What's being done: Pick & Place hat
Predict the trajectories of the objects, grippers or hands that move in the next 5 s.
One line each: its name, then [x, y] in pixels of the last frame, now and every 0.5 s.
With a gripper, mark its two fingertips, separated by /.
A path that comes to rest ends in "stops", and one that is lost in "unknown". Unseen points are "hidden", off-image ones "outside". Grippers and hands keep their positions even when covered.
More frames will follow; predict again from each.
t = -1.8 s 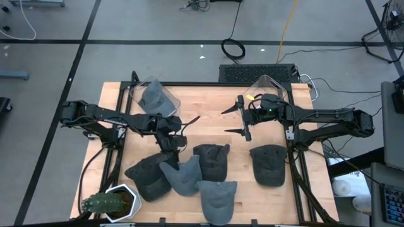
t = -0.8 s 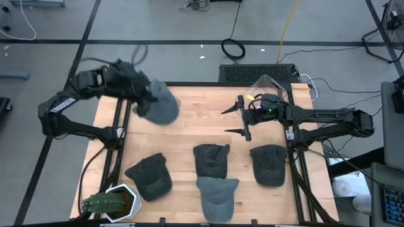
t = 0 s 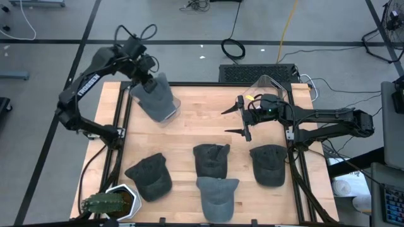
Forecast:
robot's left gripper: [154, 83]/[155, 84] [157, 93]/[158, 94] [159, 93]/[159, 93] [158, 98]/[159, 98] [148, 93]/[149, 94] [144, 92]/[148, 94] [133, 86]/[145, 92] [130, 81]/[144, 86] [164, 92]/[165, 93] [168, 94]/[168, 95] [161, 94]/[162, 94]

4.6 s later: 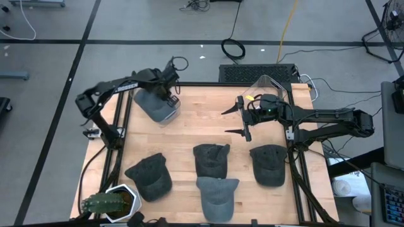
robot's left gripper: [165, 97]/[166, 97] [161, 94]/[161, 94] [160, 98]/[160, 98] [157, 89]/[157, 89] [162, 105]/[162, 105] [161, 109]/[161, 109] [165, 110]/[165, 110] [171, 97]/[171, 97] [170, 112]/[170, 113] [171, 108]/[171, 117] [172, 105]/[172, 115]
robot's right gripper: [225, 131]/[222, 115] [225, 131]/[222, 115] [225, 131]/[222, 115] [225, 131]/[222, 115] [225, 131]/[222, 115] [225, 131]/[222, 115] [225, 131]/[222, 116] [225, 131]/[222, 115] [228, 144]/[222, 128] [235, 172]/[230, 157] [232, 189]/[229, 173]

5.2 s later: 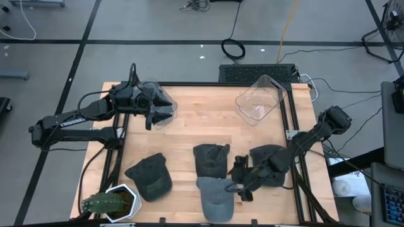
blue-gray baseball cap: [217, 198] [217, 198] [217, 201] [217, 202] [214, 199] [213, 197] [213, 196] [214, 197] [219, 192] [215, 166] [213, 139]
robot's right gripper: [230, 194]/[228, 179] [233, 193]/[231, 178] [236, 207]/[229, 195] [233, 205]/[225, 193] [227, 187]/[225, 175] [226, 193]/[222, 181] [222, 185]/[219, 175] [223, 191]/[223, 191] [227, 191]/[226, 191] [223, 162]/[223, 162] [220, 128]/[220, 128]

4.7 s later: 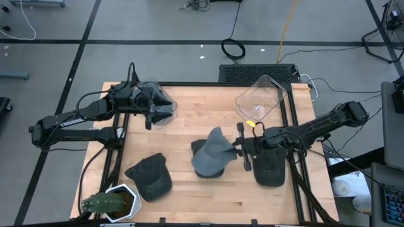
blue-gray baseball cap: [213, 154] [212, 129] [219, 129] [227, 142] [225, 139] [223, 140] [218, 139] [211, 127] [188, 111] [165, 95] [155, 97]
robot's left gripper: [173, 104]/[172, 114] [173, 101]/[173, 111] [180, 104]/[183, 113] [201, 127]/[200, 132] [210, 139]/[208, 141] [217, 144]/[212, 147] [210, 150]/[210, 150] [205, 138]/[205, 139] [184, 112]/[184, 113] [169, 108]/[169, 108] [159, 108]/[159, 108]
robot's right gripper: [222, 149]/[222, 149] [220, 116]/[220, 116] [224, 125]/[224, 125] [237, 137]/[237, 137] [236, 133]/[236, 133] [235, 133]/[235, 133] [228, 128]/[227, 127] [234, 124]/[228, 111] stops

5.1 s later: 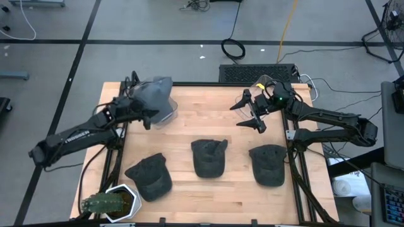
robot's left gripper: [159, 111]/[159, 111] [160, 117]/[160, 117] [160, 116]/[160, 117] [160, 112]/[163, 117] [148, 107]/[155, 112] [149, 103]/[155, 109] [142, 96]/[150, 101] [158, 95]/[162, 101] [176, 100]/[177, 100] [161, 99]/[161, 99] [151, 111]/[151, 111]

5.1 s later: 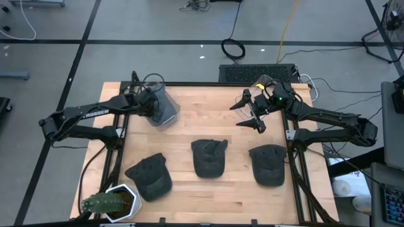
robot's left gripper: [153, 110]/[153, 110] [156, 108]/[156, 108] [167, 108]/[167, 108] [166, 112]/[166, 112] [166, 109]/[166, 109] [165, 103]/[166, 106] [160, 134]/[160, 141] [151, 156]/[155, 162] [155, 161]/[160, 166] [158, 165]/[163, 170] [155, 167]/[159, 172]
robot's right gripper: [236, 123]/[230, 109] [236, 123]/[230, 109] [236, 123]/[230, 109] [236, 123]/[230, 109] [236, 124]/[230, 110] [239, 129]/[231, 115] [239, 135]/[231, 121] stops

